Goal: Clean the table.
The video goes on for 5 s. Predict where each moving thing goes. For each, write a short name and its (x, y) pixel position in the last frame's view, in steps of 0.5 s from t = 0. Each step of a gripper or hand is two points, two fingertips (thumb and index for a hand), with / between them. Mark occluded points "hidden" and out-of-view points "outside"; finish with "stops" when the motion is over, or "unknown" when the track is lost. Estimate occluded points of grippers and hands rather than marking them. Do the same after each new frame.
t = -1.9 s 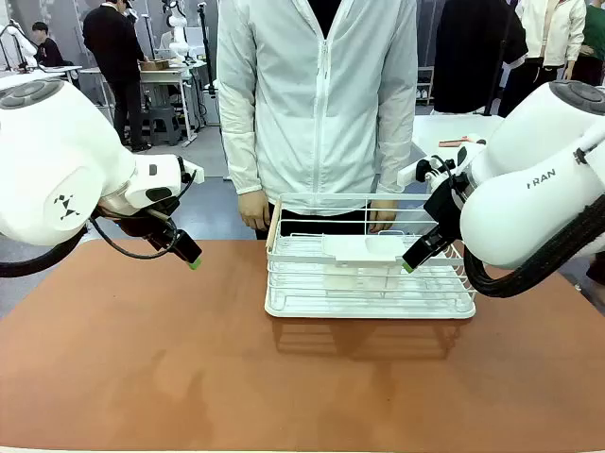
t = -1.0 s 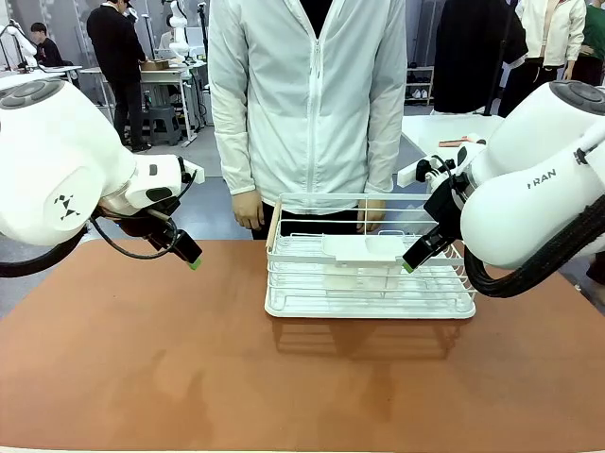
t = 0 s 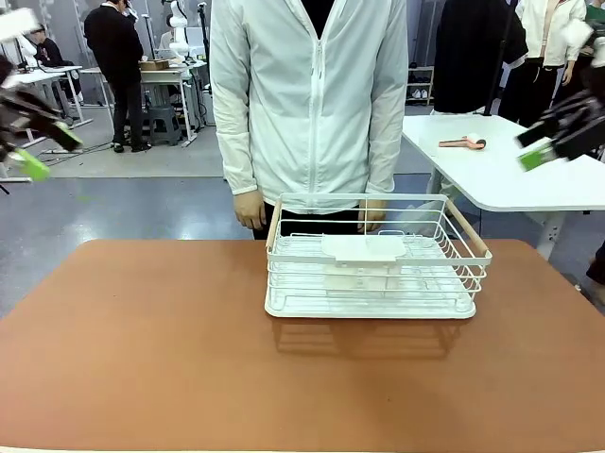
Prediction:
pink lint roller: (464, 143) (464, 143) (464, 143) (464, 143) (464, 143) (464, 143) (464, 143) (466, 138) (454, 121) (348, 132) (240, 148)
hand on the left: (264, 223)/(259, 229) (264, 223)/(259, 229) (264, 223)/(259, 229) (264, 223)/(259, 230) (264, 224)/(260, 231) (265, 227)/(261, 234) (289, 223)/(284, 230) (330, 208)/(323, 216) (394, 162)/(388, 171) (354, 132)/(348, 145) (238, 145)/(228, 156)
hand on the right: (359, 225)/(363, 232) (360, 225)/(363, 233) (360, 225)/(364, 233) (360, 225)/(364, 233) (359, 225)/(363, 232) (368, 213)/(370, 222) (402, 174)/(410, 177) (440, 134)/(452, 132) (447, 120)/(451, 120) (379, 128)/(379, 134) (351, 176)/(353, 183)
robot's left gripper: (60, 183)/(90, 155) outside outside outside outside stops
robot's right gripper: (509, 147)/(511, 168) (601, 171)/(592, 166) outside outside outside stops

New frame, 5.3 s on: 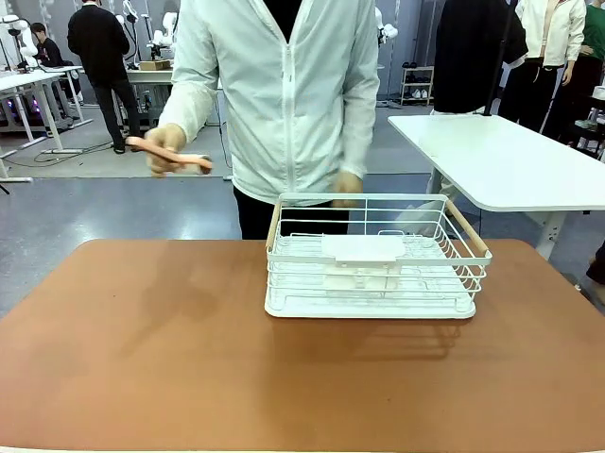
pink lint roller: (176, 159) (113, 160) (106, 155) (109, 156) (116, 166) (117, 169) (116, 172) (115, 175) stops
hand on the left: (168, 153)/(156, 162) (107, 148)/(90, 156) (100, 143)/(83, 151) (102, 146)/(85, 153) (111, 155)/(92, 160) (111, 158)/(92, 163) (110, 160)/(92, 165) (110, 163)/(92, 167) stops
hand on the right: (334, 205)/(337, 213) (395, 208)/(399, 217) (396, 216)/(399, 225) (385, 216)/(389, 223) (375, 219)/(377, 226) (376, 219)/(379, 226) (378, 219)/(381, 226) (380, 218)/(383, 226) (377, 219)/(380, 227) stops
robot's left gripper: outside outside outside outside outside outside (47, 123)/(24, 175) (74, 128)/(51, 178) (86, 135)/(65, 184) (94, 148)/(76, 188) (94, 164)/(88, 178)

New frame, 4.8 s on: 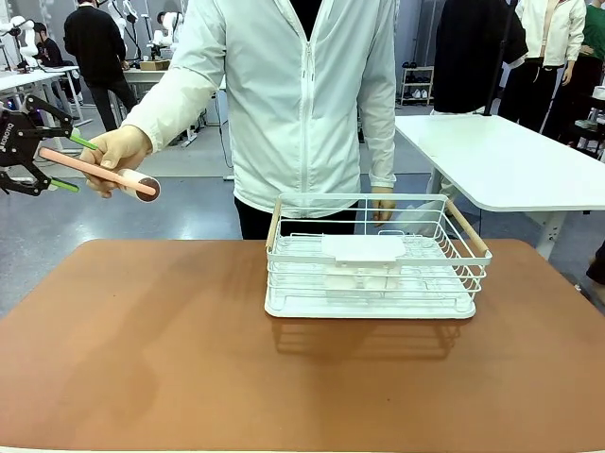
white wire dish rack: (373, 260) (373, 260) (373, 260) (373, 260) (373, 260) (373, 258) (371, 245) (363, 203) (339, 125) (312, 120) (266, 119)
hand on the left: (107, 165)/(89, 169) (108, 166)/(91, 170) (109, 167)/(93, 171) (172, 195)/(164, 201) (235, 224)/(234, 230) (268, 227)/(256, 247) (278, 215)/(259, 239) (267, 176)/(244, 197) (250, 115)/(228, 133) (243, 117)/(223, 132) (209, 119)/(195, 130)
hand on the right: (372, 218)/(375, 226) (372, 218)/(375, 226) (372, 218)/(375, 226) (382, 218)/(387, 226) (392, 217)/(399, 227) (430, 222)/(445, 240) (441, 212)/(459, 232) (430, 177)/(449, 196) (409, 119)/(427, 137) (377, 118)/(394, 134) (329, 114)/(341, 132)

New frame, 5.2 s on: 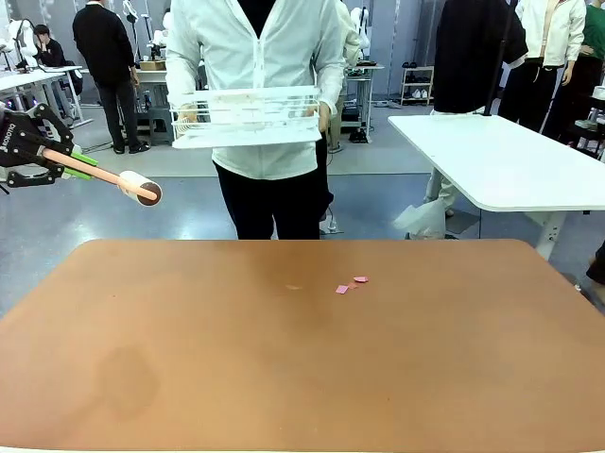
pink lint roller: (115, 179) (110, 182) (129, 192) (155, 194) (160, 199) (202, 222) (245, 240) (266, 249) (284, 259) (298, 267) (328, 269)
white wire dish rack: (248, 118) (255, 112) (273, 114) (282, 113) stops
hand on the left: (196, 120)/(184, 129) (205, 115)/(193, 125) (221, 115)/(210, 126) (229, 116)/(218, 126) (231, 112)/(220, 123) (232, 114)/(220, 124) stops
hand on the right: (309, 112)/(320, 131) (316, 106)/(327, 123) (331, 105)/(342, 121) (338, 105)/(351, 121) (342, 106)/(354, 120) stops
robot's left gripper: (95, 166)/(91, 175) (95, 168)/(89, 177) (109, 162)/(101, 165) (143, 183)/(137, 187) (147, 179)/(141, 183) (177, 207)/(171, 211) (234, 226)/(229, 231) (264, 236)/(259, 240) (271, 244)/(266, 249) (284, 252)/(279, 257) (312, 256)/(307, 261)

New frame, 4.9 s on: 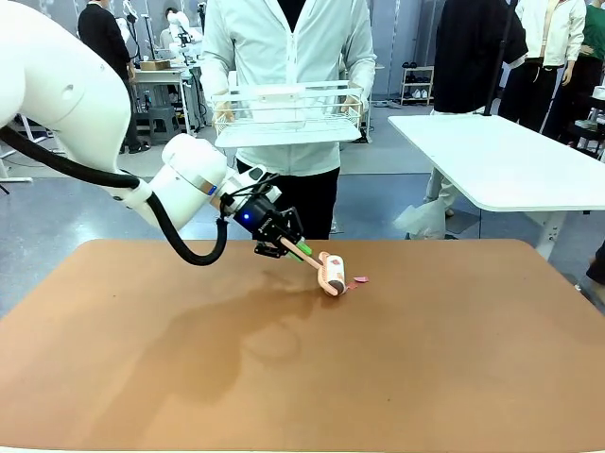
pink lint roller: (321, 269) (352, 271) (376, 258) (390, 222) (383, 213) (318, 201) (148, 193) (81, 205) stops
white wire dish rack: (287, 114) (286, 114) (286, 114) (286, 114) (289, 114) (294, 114) (296, 114) (303, 115) (309, 119) (300, 133) (283, 154)
square pink paper scrap: (342, 289) (368, 279) (391, 260) (408, 226) (401, 218) (331, 210) (159, 209) (95, 210) stops
narrow pink paper scrap: (360, 279) (369, 272) (381, 253) (398, 217) (390, 209) hidden hidden hidden hidden hidden hidden
hand on the left: (233, 118)/(221, 128) (232, 119)/(220, 129) (232, 119)/(220, 129) (232, 118)/(220, 128) (235, 117)/(223, 128) outside (242, 114)/(231, 126) (246, 112)/(235, 126) (251, 115)/(239, 129) (238, 127)/(227, 142) (215, 145)/(202, 160)
hand on the right: (342, 109)/(355, 125) (341, 109)/(354, 125) (341, 109)/(354, 125) (342, 109)/(354, 125) (344, 109)/(357, 124) (348, 109)/(361, 124) (353, 109)/(364, 124) (361, 109)/(372, 125) (369, 111)/(379, 127) (366, 122)/(375, 138) (355, 140)/(365, 157)
robot's left gripper: (307, 256)/(301, 260) (337, 259)/(333, 264) (370, 262)/(365, 267) (379, 213)/(374, 219) (367, 197)/(362, 204) (310, 185)/(303, 189) (146, 173)/(137, 174) (77, 183)/(67, 184) stops

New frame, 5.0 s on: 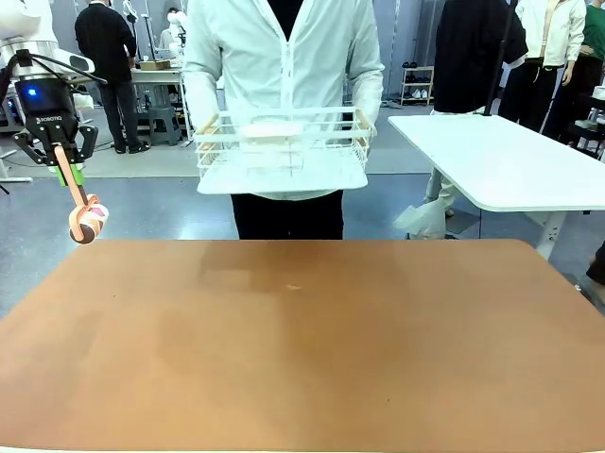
pink lint roller: (82, 207) (82, 207) (82, 207) (82, 207) (82, 207) (82, 207) (89, 206) (107, 204) (153, 193) (147, 198) (135, 204)
white wire dish rack: (283, 154) (284, 210) (291, 234) (298, 258) (300, 263) stops
hand on the left: (215, 145)/(202, 160) (208, 183)/(195, 199) (204, 204)/(193, 218) (199, 225)/(191, 237) (223, 212)/(217, 220) (253, 204)/(248, 211) (266, 207)/(261, 215) (275, 211)/(270, 221) (245, 212)/(240, 221) (244, 215)/(239, 225) (250, 218)/(244, 228)
hand on the right: (355, 140)/(365, 157) (364, 180)/(376, 196) (378, 197)/(389, 213) (391, 214)/(401, 229) (382, 215)/(386, 223) (393, 216)/(396, 224) (373, 216)/(376, 225) (354, 222)/(355, 232) (354, 221)/(356, 230) (345, 221)/(348, 231) (338, 222)/(340, 232)
robot's left gripper: (78, 184)/(69, 185) (78, 184)/(69, 185) (78, 184)/(69, 185) (78, 184)/(69, 185) (78, 184)/(69, 185) (78, 184)/(69, 185) (78, 184)/(69, 185) (94, 185)/(84, 187) (151, 175)/(145, 178) (144, 177)/(143, 181) (138, 187)/(136, 191)

